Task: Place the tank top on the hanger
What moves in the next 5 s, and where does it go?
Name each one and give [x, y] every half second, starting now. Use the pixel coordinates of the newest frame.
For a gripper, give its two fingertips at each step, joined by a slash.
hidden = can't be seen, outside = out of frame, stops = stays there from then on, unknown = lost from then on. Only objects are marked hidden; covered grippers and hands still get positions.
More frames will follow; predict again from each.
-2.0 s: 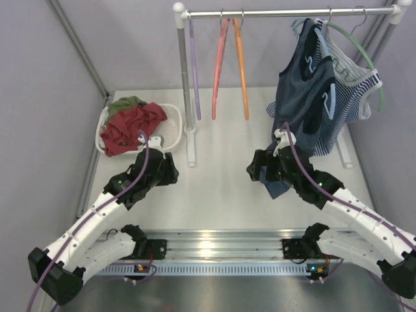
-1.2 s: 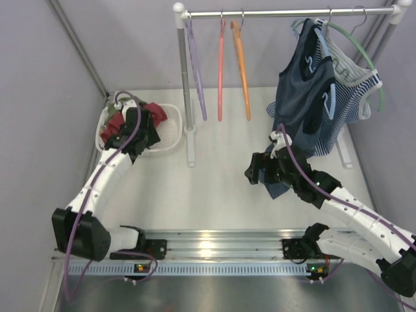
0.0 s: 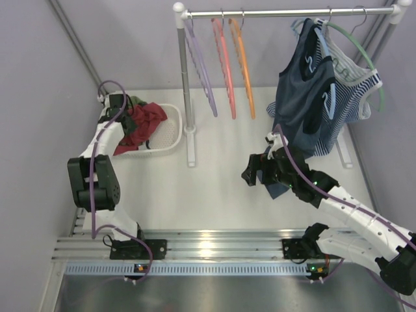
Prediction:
dark red tank top: [136, 128] [141, 127] [147, 125] [150, 140] [158, 140] [161, 140] [162, 141] [162, 139] [170, 126] [184, 134] [207, 161]
robot's left gripper: [128, 131]/[128, 131] [126, 106]/[126, 106] [116, 85]/[116, 85] [127, 85]/[127, 85] [138, 93]/[138, 93] [146, 94]/[146, 94] [148, 94]/[148, 94] [147, 94]/[147, 94] [133, 82]/[133, 82] [121, 55]/[121, 55] [155, 88]/[155, 88]
robot's right gripper: [243, 175]/[263, 171] [243, 168]/[264, 164] [245, 157]/[266, 153] [227, 170]/[245, 162] [178, 191]/[199, 183] [166, 173]/[187, 170] [175, 172]/[186, 171] [194, 165]/[194, 165] [218, 123]/[218, 123] [246, 91]/[246, 91] [258, 110]/[258, 110]

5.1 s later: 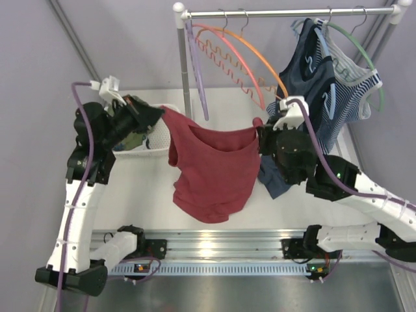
dark red tank top: [213, 169] [213, 188] stops
orange hanger: [243, 61] [244, 62] [243, 62] [244, 62] [244, 62] [244, 62] [244, 63] [245, 63] [240, 64] [249, 64] [259, 64]
robot's left gripper: [164, 110]/[164, 110] [187, 175]/[187, 175] [184, 175]/[188, 173] [174, 171]/[182, 168] [172, 164]/[180, 161] stops
robot's right gripper: [260, 127]/[260, 127] [251, 183]/[252, 183] [241, 186]/[252, 185] [243, 165]/[263, 162] [260, 67]/[287, 63] [251, 63]/[269, 56] [250, 66]/[262, 61] [246, 70]/[255, 66] [236, 70]/[238, 69] [246, 68]/[248, 67] [256, 59]/[259, 59]

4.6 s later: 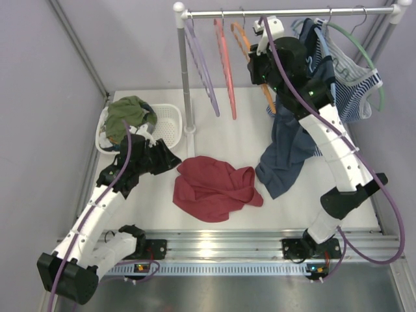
orange hanger: [253, 64] [262, 64] [274, 73] [273, 129] [269, 164] [267, 185] [262, 194] [252, 198] [242, 199] [235, 196] [234, 193]
robot's left gripper: [172, 164]/[180, 161] [172, 164]/[180, 161] [172, 164]/[182, 161] [176, 179]/[185, 177] [185, 188]/[196, 188] [184, 190]/[196, 191] [186, 195]/[190, 195] [188, 194]/[188, 194] [185, 194]/[185, 194] stops
robot's right gripper: [249, 65]/[251, 64] [258, 61]/[260, 61] [270, 75]/[273, 74] [276, 133]/[278, 132] [270, 175]/[272, 174] [272, 187]/[274, 186] [267, 199]/[268, 198] [258, 203]/[259, 202] [249, 202]/[250, 201] [244, 201]/[244, 200] [241, 195]/[242, 195]

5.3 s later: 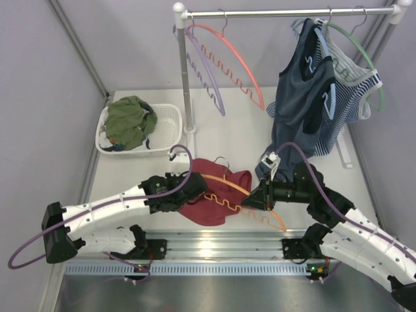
orange hanger: [233, 196] [228, 199] [226, 195] [225, 191] [220, 193] [213, 193] [207, 195] [205, 196] stops
robot's left gripper: [183, 188]/[183, 188] [185, 186]/[185, 186] [185, 191]/[185, 191] [185, 193]/[185, 193] [188, 187]/[188, 187] [196, 189]/[196, 189] [183, 184]/[191, 184] [189, 183]/[198, 185] [195, 178]/[204, 180] [199, 179]/[199, 179] [198, 181]/[198, 181]
robot's right gripper: [241, 202]/[241, 201] [237, 205]/[237, 204] [236, 201]/[236, 200] [234, 197]/[235, 196] [230, 201]/[231, 200] [224, 198]/[224, 197] [217, 204]/[217, 203] [216, 202]/[217, 201] [214, 202]/[215, 201] [213, 203]/[215, 201] [229, 188]/[241, 183]

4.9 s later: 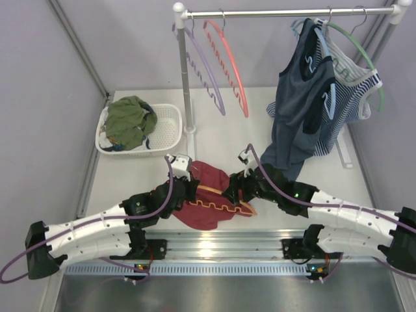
orange hanger: [203, 196] [201, 199] [199, 197] [197, 191] [196, 189] [197, 187] [202, 179] [208, 172] [211, 174] [215, 175] [217, 175]
robot's left gripper: [198, 180]/[198, 180] [197, 182]/[197, 182] [195, 180]/[195, 180] [190, 174]/[190, 174] [187, 172]/[187, 172] [190, 171]/[190, 171] [193, 163]/[193, 163] [201, 153]/[201, 153] [208, 151]/[208, 151] [208, 153]/[208, 153] [212, 153]/[212, 153]
robot's right gripper: [223, 193]/[236, 186] [238, 193]/[249, 190] [245, 203]/[246, 203] [252, 203]/[252, 203] [254, 203]/[255, 203] [249, 193]/[249, 193] [243, 178]/[243, 178] [236, 167]/[236, 167] [240, 166]/[249, 161] [235, 186]/[246, 172] [233, 181]/[234, 180]

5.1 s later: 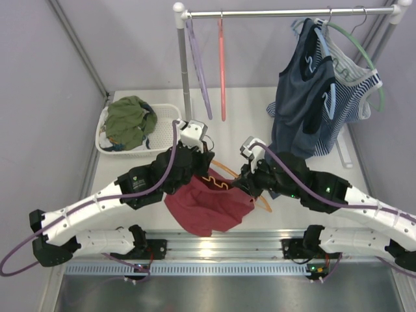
dark red tank top: [206, 200] [211, 200] [215, 198] stops
orange hanger: [216, 175] [225, 175] [231, 175] [232, 175] [234, 175] [237, 175] stops
robot's left gripper: [212, 153]/[213, 153] [194, 146]/[202, 147] [181, 150]/[191, 151] [185, 152]/[193, 153] [194, 152]/[197, 153] [196, 150]/[196, 150] [192, 139]/[195, 140] [195, 151]/[202, 153] [196, 150]/[203, 153] [201, 151]/[201, 151] [208, 145]/[208, 145]
robot's right gripper: [233, 181]/[235, 179] [242, 183]/[244, 181] [247, 183]/[249, 181] [248, 183]/[250, 181] [249, 183]/[251, 182] [253, 182]/[254, 180] stops

